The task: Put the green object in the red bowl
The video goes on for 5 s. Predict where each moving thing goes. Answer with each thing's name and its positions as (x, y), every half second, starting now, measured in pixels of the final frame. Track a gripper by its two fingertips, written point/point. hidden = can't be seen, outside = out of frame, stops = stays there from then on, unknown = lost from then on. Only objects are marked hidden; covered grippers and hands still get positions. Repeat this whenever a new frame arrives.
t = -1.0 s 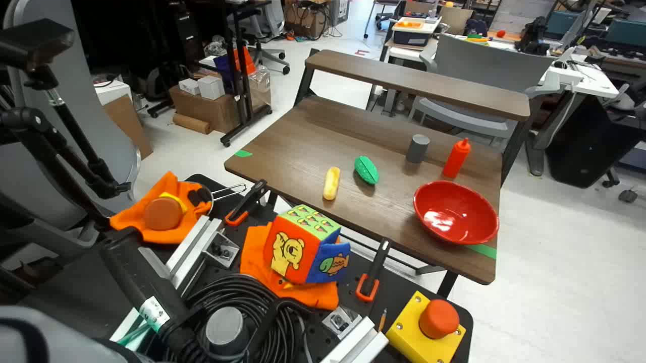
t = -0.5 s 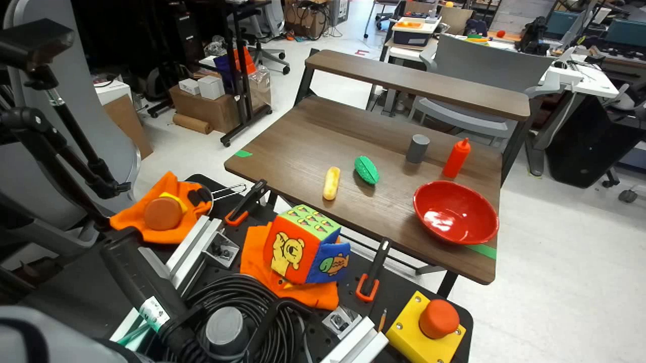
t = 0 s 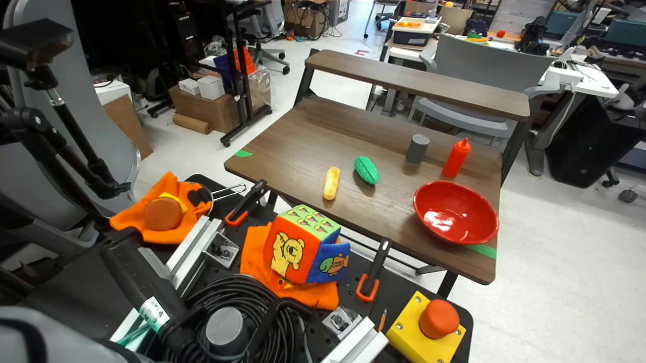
green toy gourd: (366, 170) (366, 170) (366, 170) (366, 170) (366, 170) (366, 170) (366, 170) (367, 170) (370, 164) (419, 139) (462, 150)
gripper: outside (428, 59)/(372, 60) (415, 118)/(370, 116) (407, 141)/(368, 140) (399, 154)/(363, 154) (395, 160)/(361, 163) (380, 163)/(348, 170) (375, 169)/(357, 173) (379, 164)/(363, 167) (430, 138)/(410, 142) (474, 151)/(450, 154)

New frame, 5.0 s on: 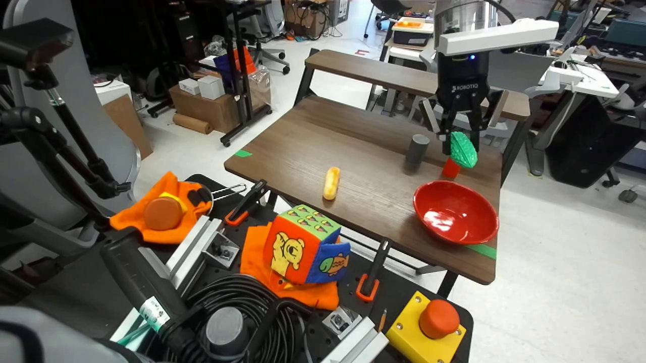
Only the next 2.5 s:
green toy gourd: (462, 150) (462, 171) (464, 191) (476, 205) (466, 215) (466, 215)
gripper: (474, 151)/(450, 154) (465, 173)/(442, 175) (475, 189)/(453, 195) (490, 195)/(464, 205) (498, 191)/(455, 211) (501, 174)/(451, 188)

